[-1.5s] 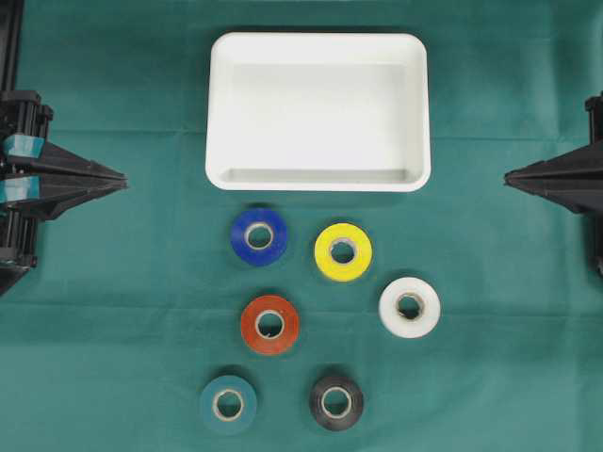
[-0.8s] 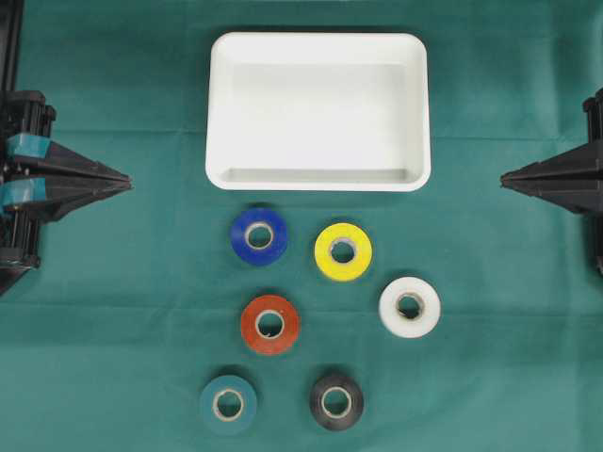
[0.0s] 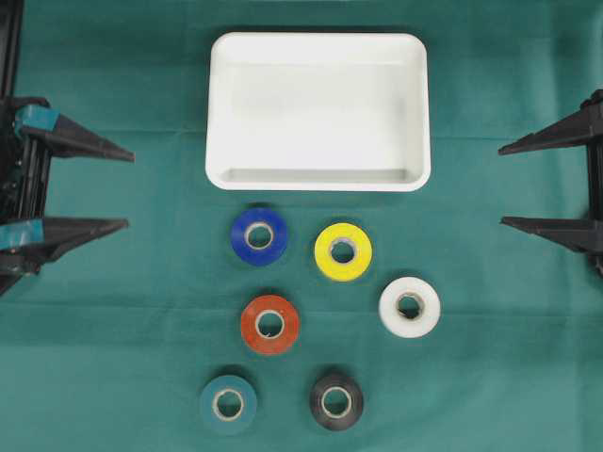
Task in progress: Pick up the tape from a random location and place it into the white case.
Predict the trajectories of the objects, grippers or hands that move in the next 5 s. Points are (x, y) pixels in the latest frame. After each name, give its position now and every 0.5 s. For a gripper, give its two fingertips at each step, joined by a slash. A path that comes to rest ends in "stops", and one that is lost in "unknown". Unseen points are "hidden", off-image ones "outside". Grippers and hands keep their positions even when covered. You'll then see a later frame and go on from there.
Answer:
robot's left gripper: (136, 153)/(126, 237) (125, 247)/(89, 332) (134, 250)/(99, 336) (229, 283)/(196, 370) (362, 341)/(330, 430) (391, 353)/(359, 443) (394, 356)/(364, 438) (388, 368)/(360, 448) stops

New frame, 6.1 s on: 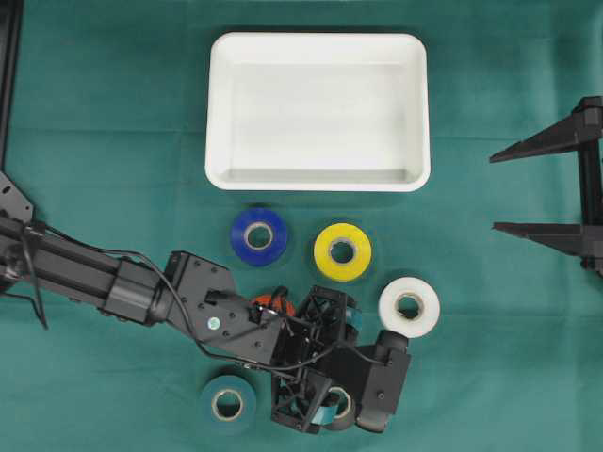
black tape roll: (336, 402) (336, 402) (336, 401) (334, 396) (335, 399) (339, 410) (340, 411) (341, 411) (335, 409) (343, 385) (356, 240)
robot's left gripper: (358, 343)/(338, 407) (359, 351)/(339, 413) (356, 359)/(342, 403) (349, 375)/(345, 387) (350, 378)/(346, 391) (366, 382)/(361, 397) (370, 381)/(364, 397) (369, 381)/(363, 397) (363, 378)/(357, 395) (365, 359)/(360, 376) (373, 211)/(372, 227)

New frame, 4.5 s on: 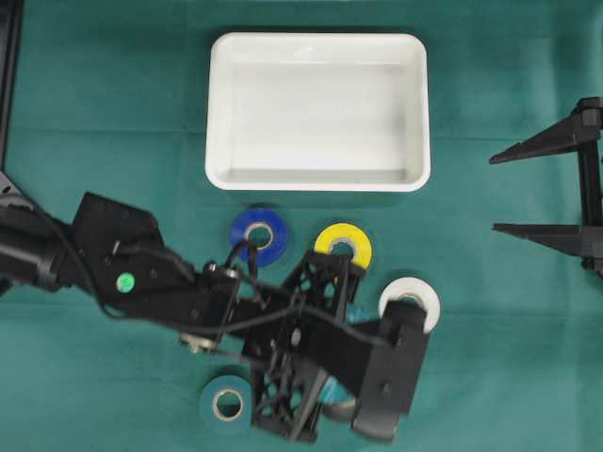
black tape roll: (343, 385) (356, 238) (357, 102) (343, 53) (329, 61) (324, 64) (320, 66) (319, 72) (315, 93) (313, 115) (311, 124)
robot's left gripper: (365, 359)/(360, 375) (373, 210)/(372, 226) (358, 54)/(362, 68) (348, 17)/(353, 30) (321, 33)/(325, 46) (319, 35)/(324, 47) (319, 35)/(324, 47) (317, 37)/(322, 49) (314, 72)/(319, 84) (309, 89)/(314, 99) (309, 97)/(314, 107)
robot's right gripper: (502, 234)/(494, 154) (503, 232)/(495, 151) (502, 232)/(495, 150) (502, 225)/(496, 142) (503, 219)/(497, 137) (502, 217)/(498, 135) (502, 217)/(498, 135) (502, 217)/(497, 135) (500, 217)/(495, 136) (494, 219)/(490, 138) (494, 218)/(490, 137)

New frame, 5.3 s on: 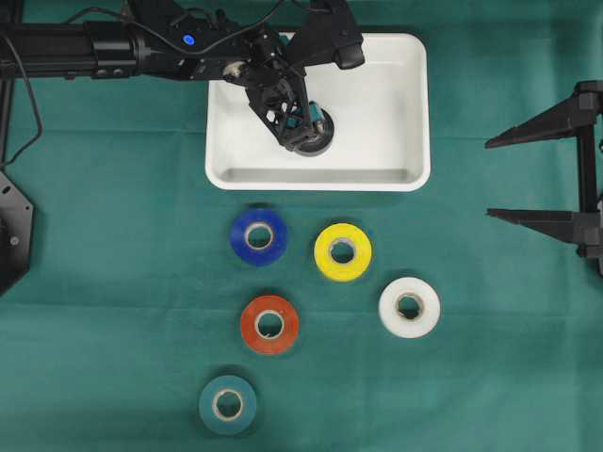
robot's left gripper: (300, 82)/(318, 126) (295, 81)/(315, 128) (289, 51)/(310, 105) (303, 95)/(318, 153) (311, 155)/(316, 217) (260, 134)/(264, 202) (186, 119)/(188, 193) (148, 132)/(149, 203) (149, 149)/(150, 216) stops
robot's right gripper: (494, 218)/(490, 137) (494, 218)/(490, 137) (494, 217)/(490, 136) (494, 217)/(490, 136) (494, 217)/(490, 136) (495, 217)/(490, 136) (495, 217)/(491, 136) (494, 217)/(490, 136) (490, 219)/(486, 138) (488, 220)/(484, 139) (494, 249)/(483, 168)

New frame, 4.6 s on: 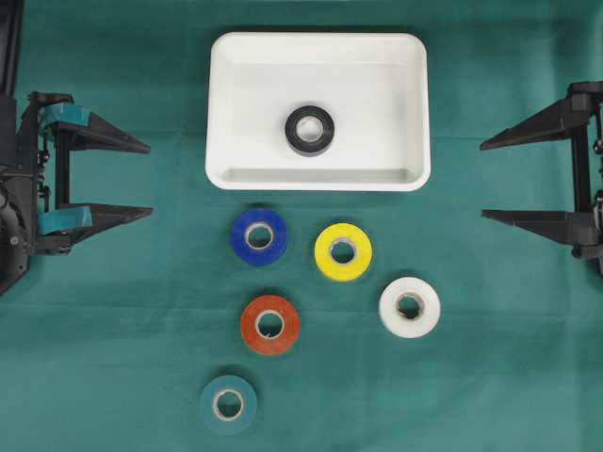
robot's right gripper: (488, 220)/(484, 140) (501, 272)/(484, 192) (510, 308)/(484, 229) (485, 326)/(458, 248) (407, 380)/(377, 301) (308, 443)/(278, 362) outside/(217, 394) outside/(225, 390) outside/(228, 389) stops

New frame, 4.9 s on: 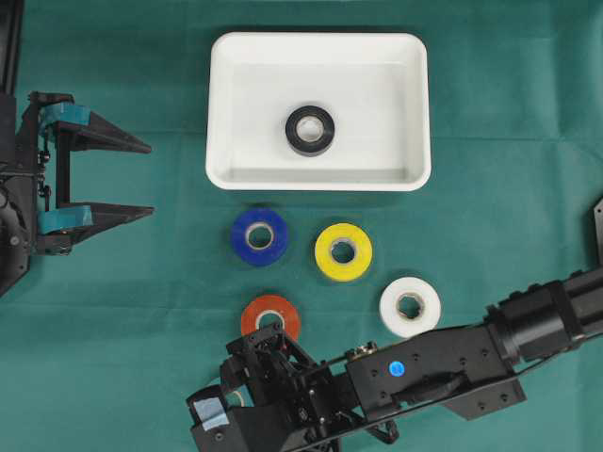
teal tape roll: (228, 405) (228, 405) (228, 405) (228, 405) (228, 405) (228, 405) (231, 403) (231, 403) (229, 402) (229, 394) (229, 387)
robot's right gripper: outside/(229, 389) outside/(229, 389) outside/(229, 390) outside/(226, 401) outside/(226, 405) outside/(225, 405) (238, 445)/(231, 423) (238, 445)/(232, 423) (238, 444)/(231, 421) (248, 434)/(240, 408) (246, 433)/(237, 404)

